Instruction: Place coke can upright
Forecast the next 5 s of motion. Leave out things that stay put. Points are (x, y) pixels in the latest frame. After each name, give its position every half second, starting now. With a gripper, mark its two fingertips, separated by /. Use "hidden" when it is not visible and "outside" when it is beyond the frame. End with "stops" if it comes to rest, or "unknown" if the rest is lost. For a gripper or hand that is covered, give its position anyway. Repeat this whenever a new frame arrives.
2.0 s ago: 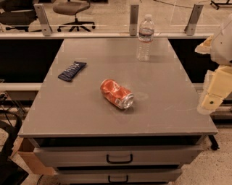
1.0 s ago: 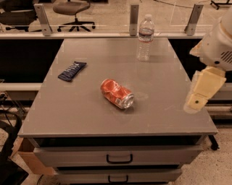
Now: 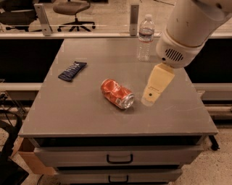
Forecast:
robot gripper: (146, 103)/(161, 56) (137, 107)/(150, 62) (129, 109)/(146, 64) (121, 109)/(144, 65) (106, 107)/(143, 65) (98, 105)/(137, 68) (96, 102)/(138, 71) (98, 101)/(141, 75) (102, 103)/(139, 82) (107, 105)/(135, 89) (112, 103)/(130, 89)

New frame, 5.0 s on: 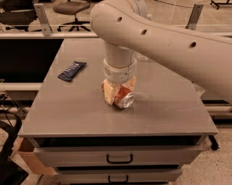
red coke can: (117, 94) (117, 94) (116, 94) (123, 82) (131, 69) (140, 67) (148, 68) (151, 74) (151, 79) (150, 84) (149, 87)
robot gripper: (112, 103)/(130, 89) (111, 103)/(130, 89) (111, 103)/(129, 89) (116, 92)/(135, 80) (123, 76)/(141, 69) (131, 73)/(144, 65) (138, 73)/(146, 65) (141, 80)/(148, 71) (141, 87)/(148, 76) (140, 92)/(148, 80) (138, 96)/(147, 83)

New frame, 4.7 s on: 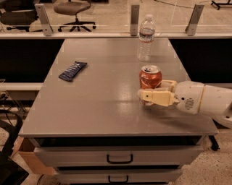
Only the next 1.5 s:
red coke can: (150, 85) (148, 87) (146, 89) (145, 90)
robot gripper: (140, 94)/(148, 82) (137, 96)/(147, 84) (135, 98)/(145, 85) (134, 99)/(144, 86)

